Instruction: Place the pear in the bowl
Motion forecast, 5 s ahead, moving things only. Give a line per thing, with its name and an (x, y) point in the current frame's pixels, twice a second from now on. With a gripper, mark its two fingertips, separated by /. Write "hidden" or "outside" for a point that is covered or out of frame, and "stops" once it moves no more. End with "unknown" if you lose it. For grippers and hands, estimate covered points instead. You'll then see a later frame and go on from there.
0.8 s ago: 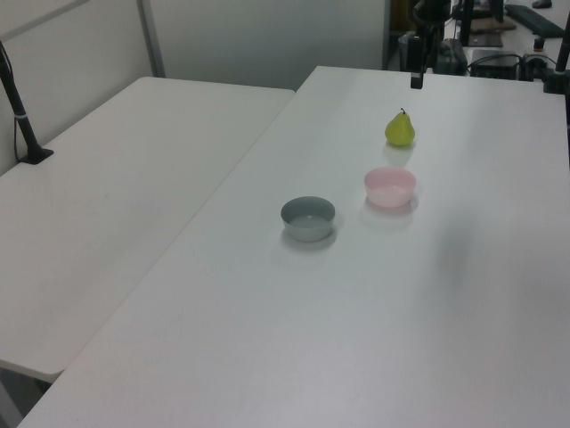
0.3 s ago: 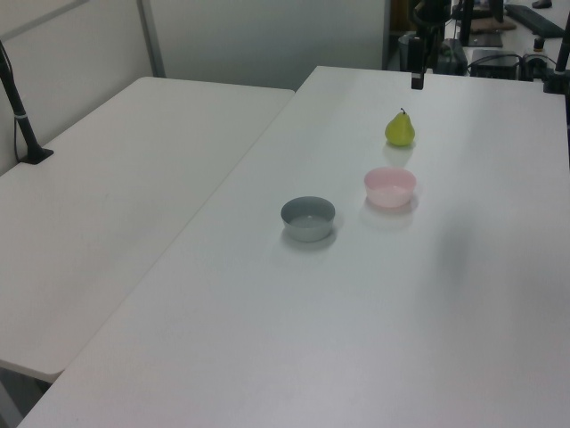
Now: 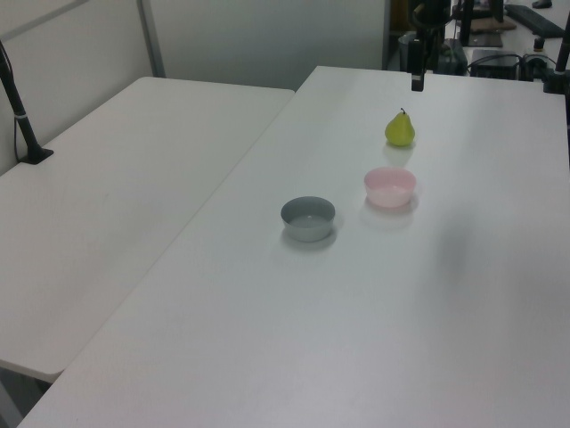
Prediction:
green pear: (400, 130) (400, 130) (400, 130) (400, 130) (400, 130) (400, 129) (400, 122) (399, 98) (395, 89) (388, 120) (393, 149)
gripper: (431, 70)/(418, 90) (428, 68)/(412, 86) (421, 69)/(406, 86) (420, 92)/(405, 108) (411, 114)/(396, 130) (408, 119)/(394, 136) (407, 123)/(397, 137) (407, 92)/(396, 106) (400, 77)/(389, 90) (390, 111)/(382, 126) (401, 148)/(398, 165)

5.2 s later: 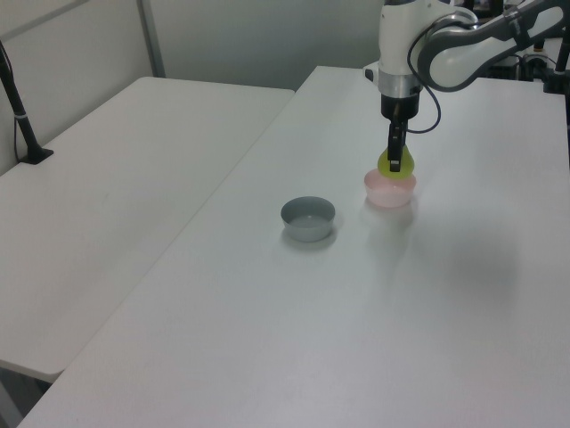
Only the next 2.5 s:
green pear: (396, 160) (395, 163) (396, 172) (396, 180) stops
gripper: (399, 152)/(395, 170) (398, 155)/(394, 172) (398, 159)/(393, 177) (398, 154)/(391, 176) (399, 111)/(385, 133) (409, 89)/(389, 107)

